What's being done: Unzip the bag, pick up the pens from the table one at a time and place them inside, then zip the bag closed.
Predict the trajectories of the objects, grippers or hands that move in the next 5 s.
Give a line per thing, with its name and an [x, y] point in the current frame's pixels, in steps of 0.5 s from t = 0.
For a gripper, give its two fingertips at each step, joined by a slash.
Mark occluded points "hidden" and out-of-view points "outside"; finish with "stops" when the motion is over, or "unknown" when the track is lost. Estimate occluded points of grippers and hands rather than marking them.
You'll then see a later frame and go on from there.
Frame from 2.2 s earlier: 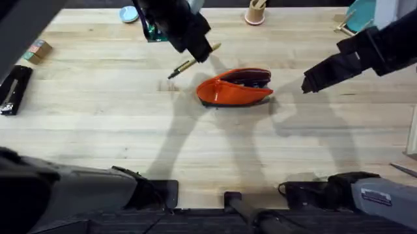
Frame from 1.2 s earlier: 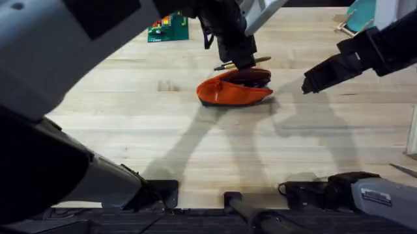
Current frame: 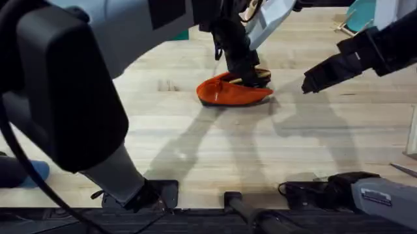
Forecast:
robot's left gripper: [253, 76]/[253, 76] [248, 71]/[252, 84] [245, 66]/[254, 91] [235, 28]/[250, 56] [204, 6]/[227, 35] [175, 21]/[197, 46] [167, 63]/[178, 87] stops
robot's right gripper: [306, 87]/[337, 77] [306, 87]/[337, 76] [306, 87]/[337, 76] [305, 87]/[337, 77] [301, 82]/[335, 77] [283, 76]/[318, 72] [249, 84]/[286, 75] [230, 85]/[269, 77] [210, 85]/[250, 82] [206, 90]/[242, 90] [205, 91]/[240, 96]

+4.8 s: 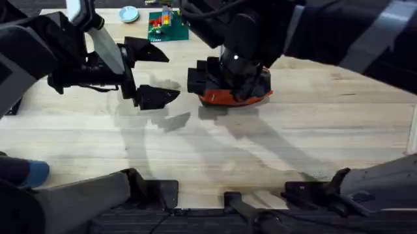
robot's right gripper: [205, 92]/[240, 95] [204, 92]/[238, 97] [202, 91]/[236, 94] [199, 86]/[232, 91] [203, 82]/[235, 88] [200, 84]/[232, 89] [200, 85]/[230, 90] [207, 86]/[222, 89] [213, 87]/[216, 88] [215, 88]/[215, 88] [221, 92]/[221, 92]

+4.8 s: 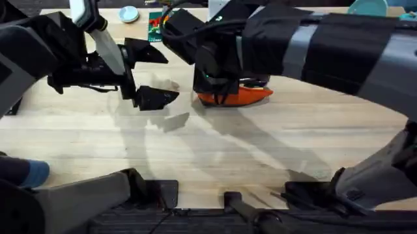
robot's left gripper: [168, 62]/[178, 90] [169, 64]/[178, 91] [172, 57]/[182, 85] [173, 53]/[183, 82] [173, 53]/[183, 81] [173, 53]/[183, 81] [173, 53]/[183, 81] [173, 53]/[183, 81] [173, 53]/[183, 81] [173, 53]/[183, 81] [170, 53]/[180, 81]
robot's right gripper: [217, 89]/[217, 89] [220, 85]/[220, 85] [216, 79]/[216, 79] [221, 77]/[221, 77] [225, 84]/[225, 84] [241, 64]/[241, 64] [241, 65]/[251, 64] [226, 69]/[268, 63] [208, 80]/[252, 78] [200, 99]/[241, 96] [198, 105]/[235, 103]

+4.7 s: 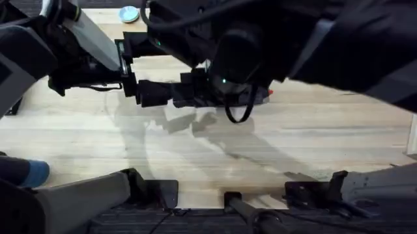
orange zipper bag: [235, 86] [235, 86] [235, 86] [235, 86] [235, 86] [236, 86] [236, 86] [238, 85] [241, 84] stops
robot's left gripper: [173, 53]/[183, 82] [159, 51]/[172, 77] [155, 51]/[168, 76] [155, 51]/[168, 77] [155, 51]/[168, 77] [155, 51]/[168, 77] [155, 51]/[168, 77] [155, 51]/[168, 77] [155, 51]/[168, 77] [155, 51]/[168, 77] [159, 56]/[171, 79]
robot's right gripper: [196, 101]/[235, 99] [193, 102]/[230, 99] [191, 99]/[225, 97] [196, 96]/[228, 95] [196, 89]/[228, 90] [199, 88]/[228, 89] [206, 87]/[220, 88] [212, 89]/[212, 89] [215, 90]/[215, 90] [217, 85]/[217, 85] [217, 84]/[217, 84]

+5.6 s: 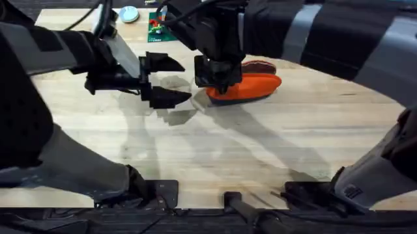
robot's left gripper: [184, 70]/[189, 91] [198, 74]/[200, 95] [206, 73]/[208, 95] [210, 76]/[212, 97] [210, 74]/[212, 94] [212, 74]/[213, 93] [215, 82]/[215, 85] stops
robot's right gripper: [217, 84]/[217, 84] [217, 84]/[217, 84] [217, 84]/[217, 84] [216, 83]/[216, 83] [215, 83]/[216, 83] [215, 82]/[215, 82] [216, 82]/[216, 82] [217, 83]/[217, 83] [221, 85]/[221, 85] [226, 84]/[227, 84] [229, 83]/[229, 83]

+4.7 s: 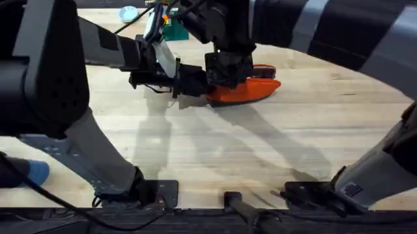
robot's left gripper: [215, 84]/[215, 84] [215, 84]/[215, 84] [215, 84]/[215, 84] [215, 84]/[215, 84] [215, 84]/[215, 84] [216, 84]/[216, 84] [216, 84]/[216, 84] [216, 84]/[216, 84] [216, 84]/[216, 84] [216, 84]/[216, 84] [214, 75]/[215, 77]
robot's right gripper: [228, 83]/[229, 83] [229, 81]/[229, 81] [237, 82]/[237, 82] [249, 84]/[249, 84] [258, 85]/[258, 85] [279, 89]/[280, 89] [294, 88]/[294, 88] [302, 91]/[302, 91] [306, 103]/[306, 103] [307, 104]/[307, 104] [296, 99]/[321, 107]

